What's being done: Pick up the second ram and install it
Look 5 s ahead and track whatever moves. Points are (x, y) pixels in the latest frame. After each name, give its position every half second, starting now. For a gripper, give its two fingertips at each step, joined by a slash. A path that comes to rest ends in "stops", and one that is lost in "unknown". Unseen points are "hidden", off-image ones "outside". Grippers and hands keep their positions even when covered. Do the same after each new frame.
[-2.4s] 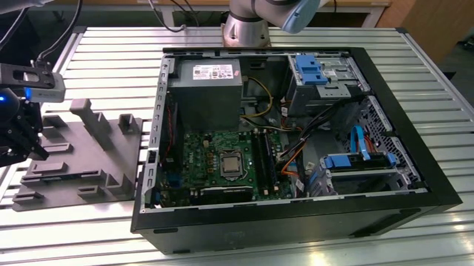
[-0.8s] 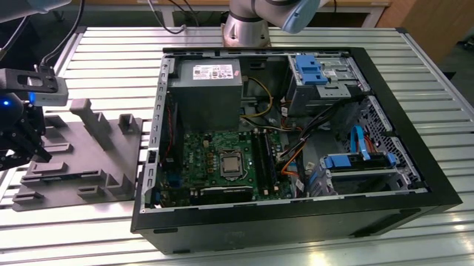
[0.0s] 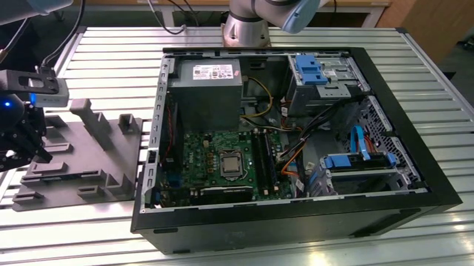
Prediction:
gripper: (47, 163)/(47, 164) (49, 165)/(49, 165) (49, 165)/(49, 166) (50, 167)/(49, 167) (50, 168)/(50, 169) (50, 170)/(50, 170) (51, 171)/(51, 171) (52, 172)/(52, 172) stops

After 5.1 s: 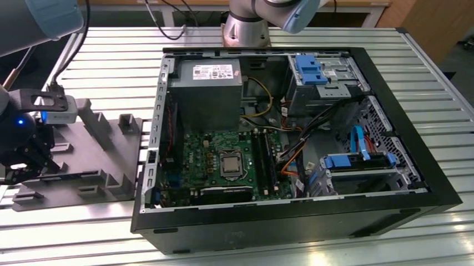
gripper: (55, 174)/(55, 174) (55, 174)/(55, 174) (56, 171)/(53, 177) (57, 169)/(53, 179) (58, 168)/(54, 178) (58, 170)/(55, 180) stops

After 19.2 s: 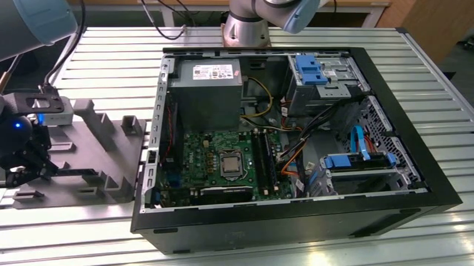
black RAM stick: (60, 173) (60, 173) (60, 172) (59, 172) (59, 171) (58, 170) (57, 169) (56, 168) (54, 166) (52, 165) (50, 163)
gripper: (53, 174)/(53, 175) (53, 174)/(52, 175) (53, 174)/(52, 175) (52, 173)/(52, 174) (51, 173)/(51, 173) (50, 172)/(50, 173) (49, 171)/(48, 171) (46, 169)/(46, 170) (44, 167)/(44, 168) (42, 165)/(41, 166) (39, 163)/(38, 164)

